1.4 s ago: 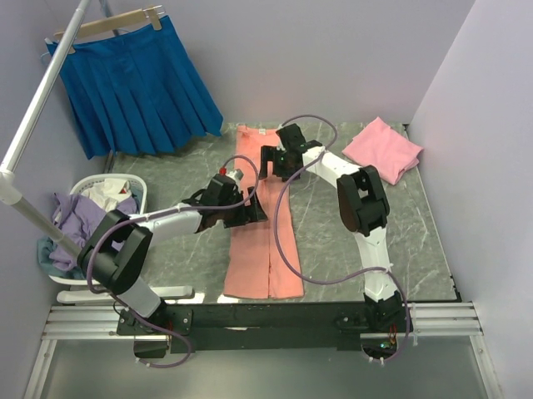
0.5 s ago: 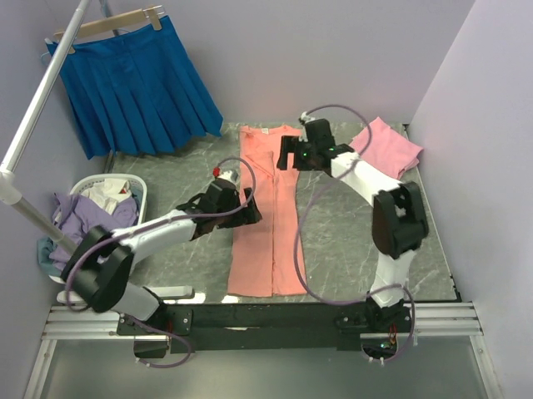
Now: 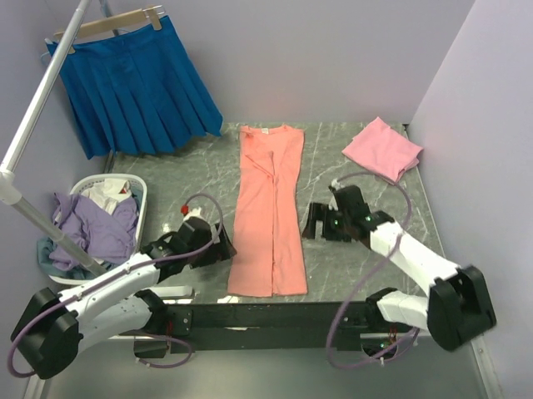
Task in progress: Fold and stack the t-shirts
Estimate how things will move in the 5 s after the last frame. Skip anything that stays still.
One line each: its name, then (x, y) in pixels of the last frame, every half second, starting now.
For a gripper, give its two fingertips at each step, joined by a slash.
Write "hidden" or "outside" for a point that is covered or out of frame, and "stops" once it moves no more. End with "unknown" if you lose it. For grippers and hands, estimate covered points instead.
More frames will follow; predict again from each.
salmon t-shirt: (269, 213) (269, 213) (269, 213) (269, 213) (269, 213) (269, 213) (266, 223) (266, 210) (265, 199) (264, 192) (264, 189)
robot's left gripper: (211, 258)/(235, 251) (223, 286)/(246, 279) (232, 289)/(253, 281) (222, 295)/(242, 286) (229, 293)/(240, 288) (235, 291)/(236, 291) (228, 306)/(228, 306) (228, 274)/(229, 274) (233, 228)/(234, 228) (234, 199)/(235, 199) (216, 188)/(242, 180)
robot's right gripper: (302, 235)/(326, 238) (299, 282)/(317, 285) (293, 284)/(303, 286) (292, 282)/(307, 286) (295, 284)/(304, 286) (297, 285)/(297, 285) (301, 289)/(301, 289) (291, 271)/(291, 271) (289, 238)/(289, 238) (286, 207)/(286, 207) (285, 179)/(304, 181)

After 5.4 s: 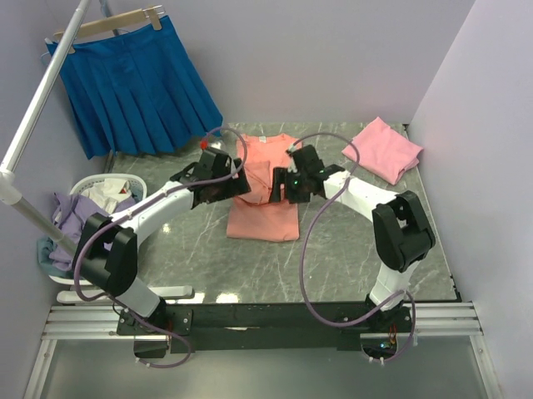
salmon t-shirt: (264, 189) (264, 189) (258, 187) (254, 185) (254, 185) (254, 185) (257, 194) (261, 203) (261, 206) stops
robot's left gripper: (225, 197)/(250, 189) (237, 204)/(261, 198) (235, 187)/(257, 179) (216, 178)/(239, 169) (198, 222)/(222, 212) (208, 217)/(217, 212) (214, 219)/(214, 219) (238, 247)/(238, 247) (220, 259)/(236, 252) (228, 258)/(240, 252) (236, 260)/(236, 260)
robot's right gripper: (270, 201)/(288, 201) (262, 200)/(280, 200) (270, 181)/(287, 182) (286, 186)/(305, 188) (273, 222)/(290, 225) (263, 235)/(270, 236) (273, 237)/(273, 237) (290, 253)/(294, 253) (295, 254)/(313, 255) (287, 247)/(299, 249) (293, 255)/(293, 255)

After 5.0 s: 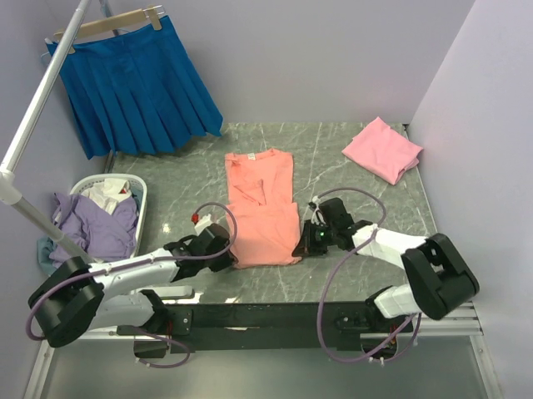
salmon t-shirt: (261, 209) (263, 212) (262, 196) (261, 186) (259, 177) (258, 172) stops
robot's left gripper: (236, 260)/(236, 260) (232, 257)/(232, 257) (237, 220)/(237, 220) (228, 171)/(228, 171) (228, 150)/(233, 147) (218, 130)/(237, 120) (235, 141)/(251, 132) (237, 142)/(254, 135) (227, 134)/(245, 127) (245, 143)/(261, 137) (238, 150)/(253, 142)
robot's right gripper: (293, 254)/(293, 254) (295, 253)/(295, 253) (286, 216)/(286, 216) (277, 175)/(277, 175) (275, 147)/(284, 151) (274, 135)/(287, 139) (256, 141)/(268, 144) (269, 145)/(281, 150) (283, 143)/(296, 148) (256, 149)/(269, 152) (270, 168)/(284, 173)

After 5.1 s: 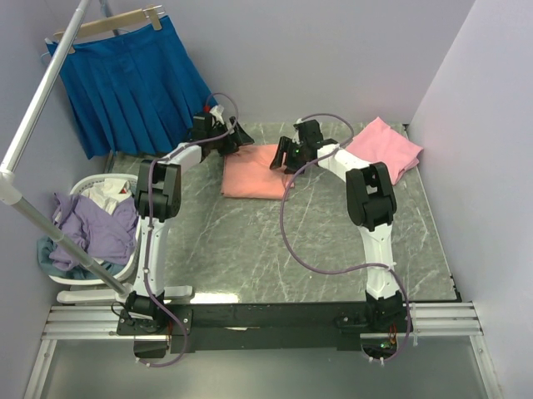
salmon t-shirt: (257, 172) (257, 173) (256, 174) (256, 175) (256, 175) (256, 176) (255, 177) (255, 177) (252, 178) (245, 182) (273, 167)
robot's left gripper: (238, 150)/(253, 142) (237, 152)/(252, 144) (236, 154)/(251, 146) (218, 156)/(237, 147) (226, 193)/(241, 187) (229, 192)/(229, 192) (219, 193)/(235, 187) (204, 182)/(225, 173) (220, 176)/(239, 167) (227, 177)/(244, 169) (225, 183)/(244, 174)
robot's right gripper: (271, 168)/(285, 173) (279, 177)/(289, 180) (280, 182)/(283, 183) (282, 184)/(282, 184) (281, 185)/(281, 185) (286, 184)/(286, 184) (294, 177)/(304, 182) (288, 169)/(300, 174) (266, 177)/(278, 181) (260, 187)/(260, 187) (287, 169)/(287, 169)

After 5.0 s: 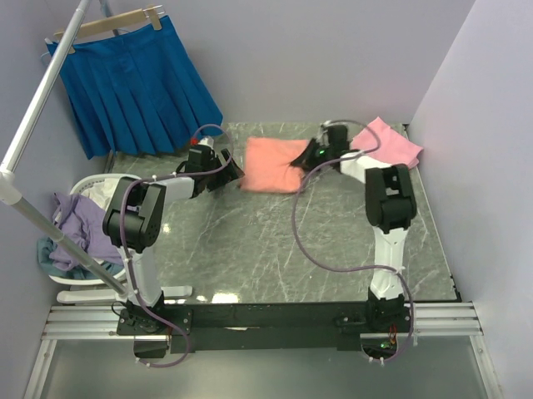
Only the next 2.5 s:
salmon t-shirt: (275, 165) (357, 142) (373, 146) (380, 148) (386, 151) (391, 152)
robot's left gripper: (225, 183)/(244, 174) (225, 175)/(244, 166) (225, 176)/(244, 167) (226, 178)/(245, 168) (201, 172)/(223, 161) (171, 171)/(197, 158)
robot's right gripper: (292, 165)/(292, 165) (366, 131)/(366, 131) (396, 141)/(396, 141) (396, 153)/(411, 172) (353, 154)/(374, 169) (308, 184)/(333, 187)

